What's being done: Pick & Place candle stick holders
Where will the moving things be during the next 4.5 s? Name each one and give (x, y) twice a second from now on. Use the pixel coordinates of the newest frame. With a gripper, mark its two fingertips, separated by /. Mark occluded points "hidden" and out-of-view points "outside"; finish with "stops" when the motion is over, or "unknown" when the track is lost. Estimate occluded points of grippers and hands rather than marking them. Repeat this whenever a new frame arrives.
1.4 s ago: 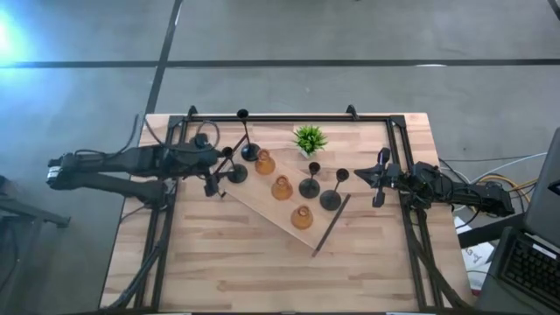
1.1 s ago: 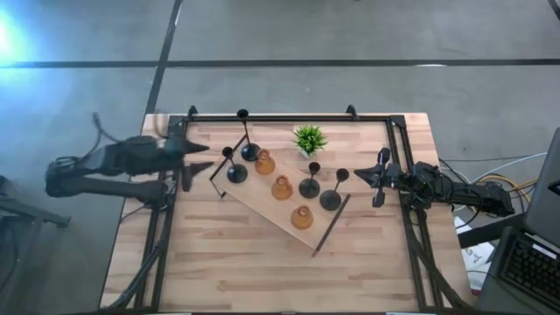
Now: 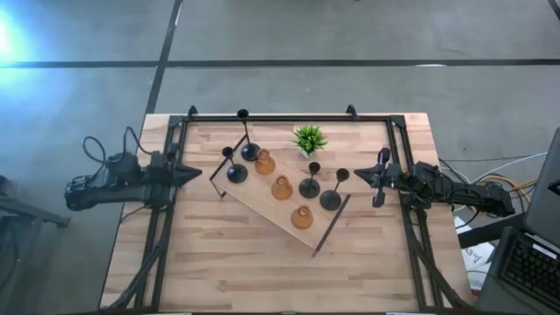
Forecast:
robot's left gripper: (200, 173)/(200, 173) (210, 185)/(210, 185) (217, 190)/(217, 190) stops

